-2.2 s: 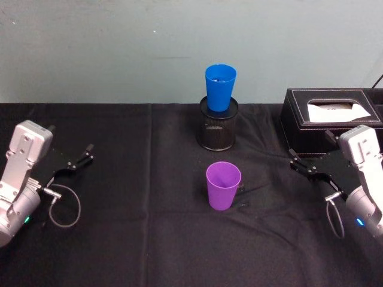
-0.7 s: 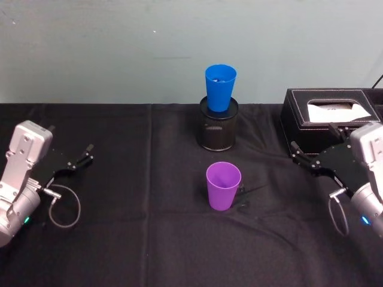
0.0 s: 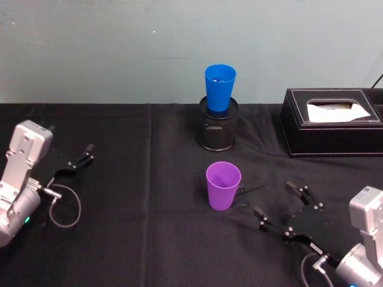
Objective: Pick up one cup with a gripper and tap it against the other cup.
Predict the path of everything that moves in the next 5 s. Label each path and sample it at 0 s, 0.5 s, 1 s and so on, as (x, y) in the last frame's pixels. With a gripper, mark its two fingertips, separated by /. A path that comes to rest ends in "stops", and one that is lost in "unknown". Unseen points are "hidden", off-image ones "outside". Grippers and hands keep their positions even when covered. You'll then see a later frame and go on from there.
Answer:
purple plastic cup: (223, 185) (223, 185) (223, 185) (223, 185) (225, 179) (232, 147) (233, 132) stops
robot's right gripper: (256, 210)/(286, 185) (228, 202)/(256, 178) (209, 191)/(236, 167) (204, 184)/(227, 163) (206, 181)/(226, 163) (215, 144)/(235, 127) (213, 125)/(234, 109) stops

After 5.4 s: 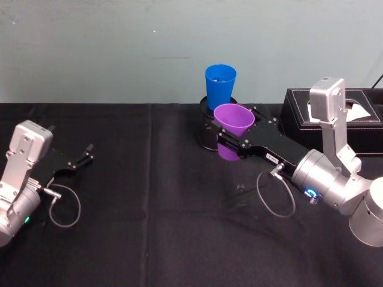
purple plastic cup: (233, 131) (233, 131) (233, 131) (231, 125) (227, 116) (224, 107) (224, 98) (224, 93) stops
blue plastic cup: (220, 87) (220, 87) (220, 87) (220, 87) (220, 87) (220, 87) (219, 80) stops
robot's right gripper: (214, 124)/(235, 108) (214, 124)/(235, 108) (214, 124)/(235, 108) (215, 116)/(236, 102) (209, 110)/(229, 97) (207, 98)/(226, 87) (206, 90)/(226, 79) (208, 84)/(227, 73) stops

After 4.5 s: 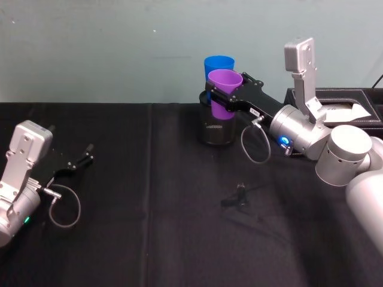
purple plastic cup: (224, 93) (224, 93) (224, 93) (224, 93) (224, 93) (224, 93) (224, 94) (222, 98) (221, 104) (222, 110) (222, 127)
blue plastic cup: (218, 78) (218, 78) (218, 78) (218, 78) (218, 78) (218, 78) (218, 80) (218, 84) stops
robot's right gripper: (208, 84)/(227, 74) (208, 84)/(227, 73) (208, 84)/(227, 73) (208, 84)/(227, 74) (208, 84)/(227, 73) (208, 84)/(227, 73) (208, 84)/(227, 73) (204, 89)/(223, 78) (204, 95)/(223, 83) (205, 101)/(225, 89) (204, 115)/(225, 100)

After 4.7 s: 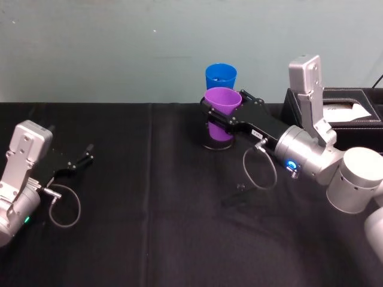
purple plastic cup: (222, 113) (222, 137) (222, 154) (221, 171) (221, 182) (223, 184) stops
robot's right gripper: (204, 105)/(224, 92) (203, 130)/(225, 115) (204, 162)/(226, 147) (203, 174)/(225, 160) (199, 176)/(229, 159) (201, 160)/(233, 141) (221, 138)/(256, 122) (260, 133)/(296, 124) (259, 142)/(293, 133) stops

